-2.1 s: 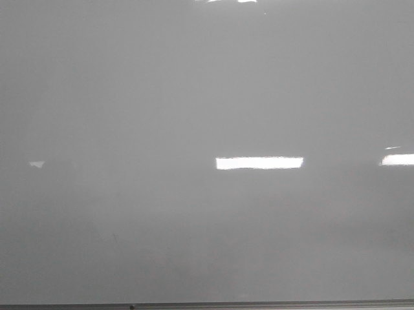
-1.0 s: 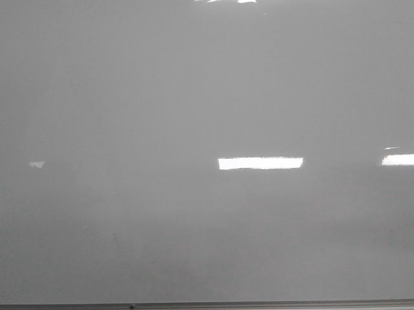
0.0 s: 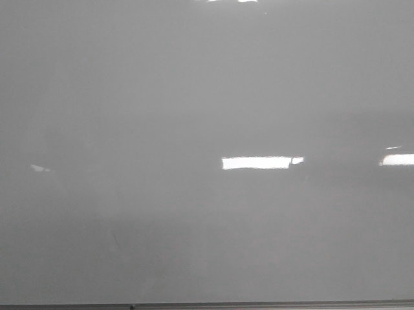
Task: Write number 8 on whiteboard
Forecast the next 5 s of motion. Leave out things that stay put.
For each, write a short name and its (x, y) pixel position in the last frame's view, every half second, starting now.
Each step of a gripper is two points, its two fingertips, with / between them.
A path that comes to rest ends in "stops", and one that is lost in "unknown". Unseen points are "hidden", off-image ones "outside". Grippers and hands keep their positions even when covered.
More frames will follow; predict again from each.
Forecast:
robot's left gripper: outside outside outside outside outside outside outside (48, 209)/(40, 220) (56, 221)/(47, 235) stops
robot's right gripper: outside outside outside outside outside outside outside outside (221, 98)/(238, 84) (96, 149)/(136, 129) (85, 161)/(111, 152)

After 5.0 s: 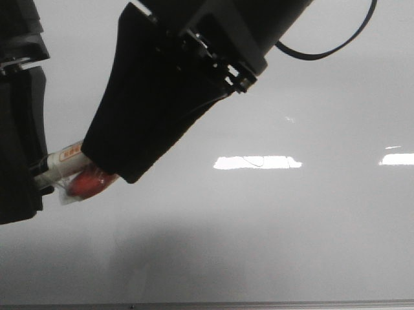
whiteboard marker with taped red piece: (110, 144) (114, 133) (252, 103) (224, 110) (196, 116) (187, 133) (203, 171) (178, 150) (200, 102) (184, 82) (93, 86)
robot's left gripper: (56, 222)/(47, 235) (88, 187)/(67, 234) (32, 112)/(33, 132) outside outside outside outside outside outside outside (37, 120)/(25, 159)
robot's right gripper: (84, 159)/(112, 149) (92, 156)/(108, 150) (263, 102)/(271, 101) (239, 69)/(251, 71) (199, 86)/(209, 88) (196, 130)/(207, 131) (224, 197)/(235, 195) (173, 163)/(185, 163) (214, 84)/(225, 86) (198, 63)/(206, 60) (94, 98)/(99, 83)

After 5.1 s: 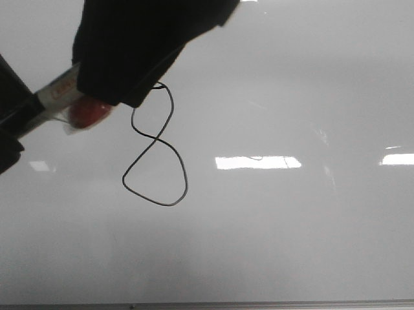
whiteboard marker with taped red piece: (70, 88) (60, 68) (59, 67) (26, 43) hidden hidden hidden hidden hidden hidden hidden
robot's left gripper: (46, 137)/(32, 179) (61, 133)/(51, 168) (59, 143)/(55, 156) (18, 119)/(24, 122) outside outside outside outside outside outside outside
robot's right gripper: (74, 88)/(81, 71) (57, 65)/(65, 48) (54, 71)/(68, 43) (228, 5)/outside outside outside outside stops

